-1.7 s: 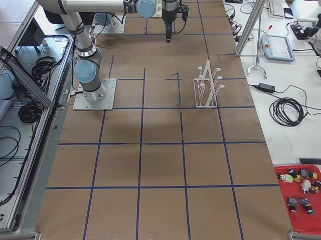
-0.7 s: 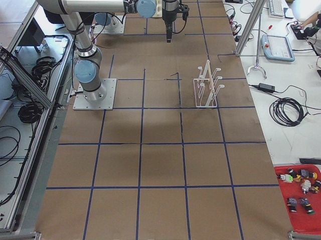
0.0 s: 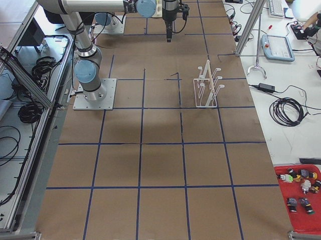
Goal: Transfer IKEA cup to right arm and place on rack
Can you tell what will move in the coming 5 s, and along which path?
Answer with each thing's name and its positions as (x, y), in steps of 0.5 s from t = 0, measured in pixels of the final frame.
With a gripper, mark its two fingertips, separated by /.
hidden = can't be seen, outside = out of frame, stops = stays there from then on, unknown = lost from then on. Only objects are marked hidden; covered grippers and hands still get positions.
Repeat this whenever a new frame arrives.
robot's left gripper: outside outside outside outside outside/(173, 4) (172, 7)/(172, 13) (171, 9)/(171, 14) (170, 10)/(170, 12) (170, 7)/(170, 7) outside outside
robot's right gripper: (169, 32)/(169, 42) (169, 32)/(169, 42) (169, 32)/(169, 42) (169, 32)/(169, 43) (170, 32)/(169, 42) (172, 31)/(172, 41) (179, 34)/(178, 44) (186, 34)/(186, 45) (188, 28)/(191, 39) (189, 16)/(190, 30) (186, 7)/(185, 23)

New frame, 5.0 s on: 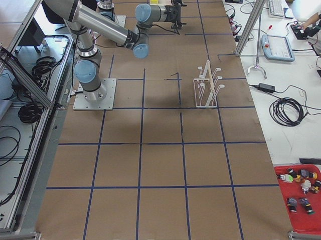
light blue cup: hidden hidden (194, 1) (189, 4) (183, 7) (180, 10) (179, 11) (179, 12) (179, 13) (179, 13) (183, 15)
robot's left gripper: outside outside outside (186, 1)/(185, 1) (177, 6)/(177, 6) (175, 9)/(175, 9) (174, 10)/(174, 10) (174, 11)/(173, 11) (174, 11)/(173, 11) (174, 10)/(173, 10) (177, 9)/(171, 8)
robot's right gripper: (186, 7)/(185, 23) (182, 6)/(179, 21) (180, 10)/(175, 23) (179, 14)/(173, 26) (179, 15)/(172, 26) (181, 13)/(173, 23) (181, 11)/(174, 21) (183, 10)/(175, 20) (184, 10)/(176, 19) stops

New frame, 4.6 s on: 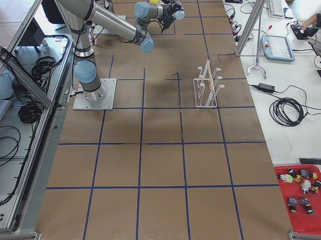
light blue cup: (179, 13) (184, 15) (189, 17) (195, 20) (205, 30) (214, 39) (222, 49) (225, 58) (223, 61) (222, 63) (220, 67)
robot's left gripper: (174, 10)/(173, 10) (177, 9)/(170, 8) (181, 3)/(172, 2) outside outside outside outside outside outside outside outside
robot's right gripper: (183, 10)/(177, 18) (183, 10)/(177, 18) (185, 10)/(179, 18) (198, 15)/(194, 24) (209, 23)/(207, 34) (219, 33)/(218, 44) (225, 44)/(224, 53) (228, 53)/(228, 61) (228, 56)/(228, 64) (225, 59)/(225, 67) (224, 60)/(224, 68)

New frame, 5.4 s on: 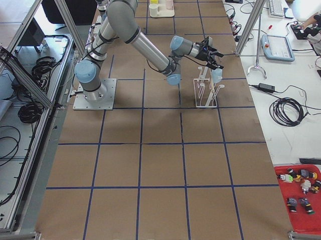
white cup: (153, 10) (153, 10) (153, 10) (153, 10) hidden hidden hidden hidden hidden hidden (198, 0)
robot's left gripper: outside outside outside/(156, 1) (157, 4)/(157, 9) (156, 8)/(155, 13) (154, 8)/(154, 13) (155, 10)/(155, 11) (161, 1)/(161, 1) outside outside outside
robot's right gripper: (223, 57)/(223, 68) (224, 50)/(225, 60) (223, 31)/(224, 42) (208, 19)/(209, 32) (194, 12)/(193, 27) (188, 5)/(186, 21) (188, 6)/(184, 21) (188, 6)/(184, 21) (188, 7)/(184, 22) (188, 7)/(184, 22) (188, 10)/(184, 24)

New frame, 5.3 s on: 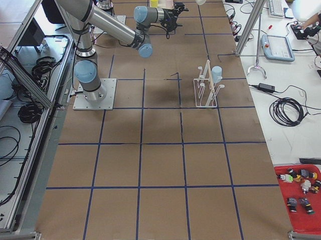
white cup: (201, 1) (193, 4) (187, 7) (186, 8) (185, 9) (185, 9) (185, 9) (186, 10) (186, 10) (193, 11) (201, 19)
robot's left gripper: outside (187, 3)/(187, 3) (181, 6)/(180, 6) (179, 7)/(179, 7) (179, 7)/(179, 7) (179, 7)/(179, 7) (179, 7)/(179, 7) (181, 6)/(178, 6) (184, 4)/(174, 4) outside outside
robot's right gripper: (188, 11)/(182, 25) (186, 9)/(179, 21) (185, 9)/(177, 20) (187, 7)/(179, 18) (190, 5)/(182, 17) (191, 5)/(183, 17) (191, 7)/(184, 16) (190, 8)/(185, 15) (191, 7)/(185, 15) (196, 7)/(190, 15) (207, 13)/(203, 22)

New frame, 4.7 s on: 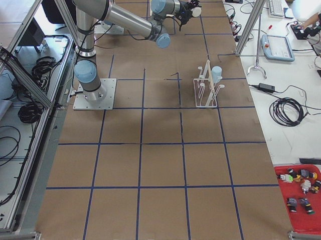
white cup: (196, 11) (205, 25) (214, 38) (221, 52) (227, 67) (229, 77) (226, 80) (223, 85) (220, 91) stops
robot's right gripper: (201, 8)/(196, 17) (210, 17)/(207, 27) (220, 31)/(218, 42) (225, 48)/(225, 57) (232, 66)/(233, 74) (236, 72)/(237, 80) (231, 76)/(232, 84) (230, 77)/(230, 86) (231, 73)/(232, 84) (233, 61)/(234, 73) (223, 49)/(224, 60)

